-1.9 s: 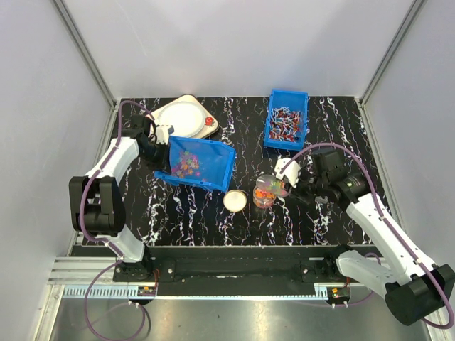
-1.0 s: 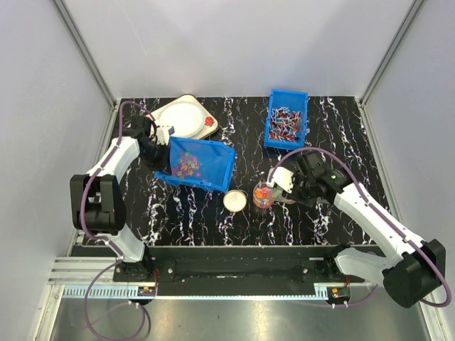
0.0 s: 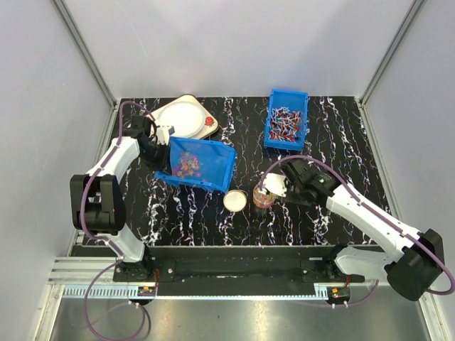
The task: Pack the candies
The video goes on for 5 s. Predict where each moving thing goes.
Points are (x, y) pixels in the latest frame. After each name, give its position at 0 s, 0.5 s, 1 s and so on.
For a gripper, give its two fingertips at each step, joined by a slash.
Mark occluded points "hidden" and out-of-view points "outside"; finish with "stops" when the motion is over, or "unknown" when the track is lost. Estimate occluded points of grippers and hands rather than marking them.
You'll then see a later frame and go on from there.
blue bin of colorful candies: (196, 163) (196, 163) (196, 163) (196, 163) (196, 164) (197, 170) (200, 176) (199, 176) (199, 176) (199, 177) (203, 182)
clear plastic scoop: (282, 196) (281, 197) (279, 195) (265, 181) (234, 176) (214, 170) (204, 165) (206, 173) (202, 177) (199, 178) (195, 181)
robot's left gripper: (171, 173)/(171, 173) (171, 173)/(171, 173) (171, 173)/(171, 173) (171, 173)/(172, 173) (172, 174)/(172, 174) (172, 177)/(172, 177) (176, 179)/(177, 179) (172, 181)/(173, 182) (173, 179)/(173, 179) (173, 179)/(173, 179) (175, 183)/(175, 183)
robot's right gripper: (302, 196)/(302, 191) (302, 194)/(302, 188) (301, 192)/(301, 186) (280, 174)/(281, 168) (251, 160)/(250, 154) (227, 153)/(225, 148) (229, 151)/(228, 145) (237, 165)/(234, 159) (233, 175)/(230, 171) (225, 183)/(223, 178) (206, 184)/(204, 179)

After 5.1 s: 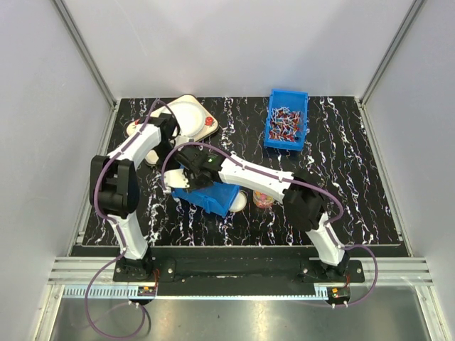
clear plastic scoop: (195, 181) (199, 180) (205, 176) (211, 173) (218, 170) (224, 166) (259, 176) (277, 191) (280, 196) (281, 195) (279, 187)
robot's right gripper: (204, 183)/(202, 178) (206, 186)/(206, 180) (211, 183)/(212, 178) (213, 178)/(214, 173) (219, 174)/(220, 169) (236, 170)/(237, 165) (275, 179)/(277, 173) (295, 200)/(296, 194) (300, 197)/(301, 191) (299, 195)/(299, 190) (300, 174)/(300, 169)

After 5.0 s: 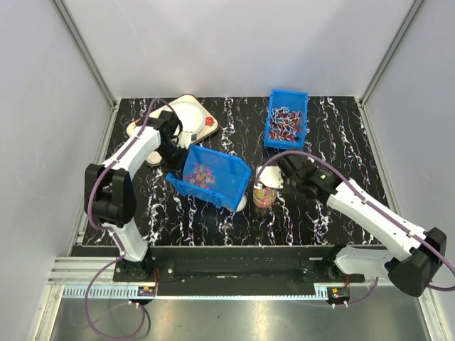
clear plastic scoop: (281, 188) (255, 176) (237, 177) (251, 172) (263, 186) (262, 192) (261, 191) (260, 188) (249, 173) (238, 158) (242, 168)
robot's left gripper: (181, 181)/(182, 181) (182, 181)/(182, 182) (181, 181)/(181, 182) (181, 181)/(181, 181) (181, 181)/(181, 181) (181, 181)/(181, 181) (180, 181)/(180, 181) (179, 180)/(179, 180) (181, 181)/(182, 181) (192, 182)/(193, 182) (188, 182)/(188, 182)
robot's right gripper: (301, 180)/(301, 174) (272, 161)/(272, 155) (255, 162)/(254, 156) (271, 147)/(271, 142) (284, 172)/(283, 166) (281, 184)/(280, 179) (274, 187)/(273, 182) (272, 188)/(272, 183) (262, 171)/(262, 165) (251, 158)/(252, 151) (251, 160)/(252, 154)

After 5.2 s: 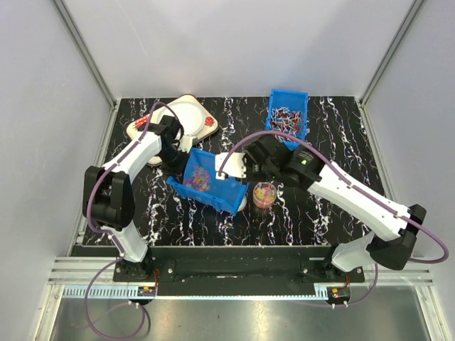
clear plastic scoop: (243, 172) (217, 181) (204, 180) (200, 182) (199, 184) (202, 181) (209, 174) (232, 168) (268, 182) (280, 193) (278, 189)
robot's right gripper: (254, 170)/(254, 163) (249, 184)/(248, 178) (231, 182)/(230, 176) (217, 188)/(215, 183) (211, 192)/(210, 187) (214, 186)/(215, 181) (222, 177)/(223, 172) (243, 169)/(244, 163) (286, 191)/(287, 185) (302, 199)/(302, 193) (306, 191)/(306, 185)

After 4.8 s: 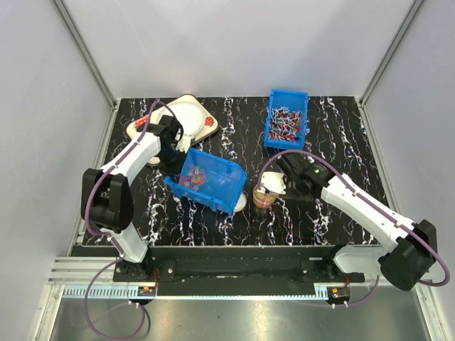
clear plastic scoop: (280, 192) (276, 184) (264, 177) (217, 177) (200, 178) (194, 182) (199, 183) (211, 167) (245, 176) (270, 186) (274, 191)
robot's right gripper: (304, 193)/(305, 188) (307, 190)/(306, 184) (288, 169)/(288, 163) (250, 172)/(248, 166) (229, 175)/(228, 170) (217, 184)/(216, 179) (213, 189)/(214, 184) (224, 170)/(225, 165) (252, 167)/(254, 161) (293, 193)/(294, 188) (307, 194)/(307, 189)

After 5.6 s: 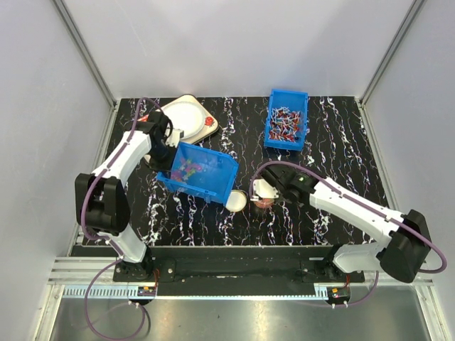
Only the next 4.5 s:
blue bin of colorful candies: (198, 173) (195, 170) (176, 171) (155, 180) (149, 185) stops
clear plastic scoop: (279, 196) (277, 193) (292, 152) (316, 130) (341, 136) (303, 130) (264, 124) (239, 123) (235, 134) (235, 141)
robot's left gripper: (169, 177)/(169, 177) (166, 176)/(166, 176) (146, 181)/(147, 181) (126, 191)/(126, 191) (120, 198)/(121, 198) (118, 200)/(121, 200) (114, 199)/(127, 198) (107, 179)/(128, 176) (109, 162)/(131, 160) (113, 161)/(136, 161)
robot's right gripper: (303, 186)/(302, 181) (300, 182)/(299, 176) (306, 159)/(309, 154) (326, 147)/(331, 144) (343, 149)/(349, 148) (321, 140)/(326, 138) (265, 124)/(269, 121) (238, 129)/(242, 126) (236, 141)/(240, 139) (237, 148)/(240, 146)

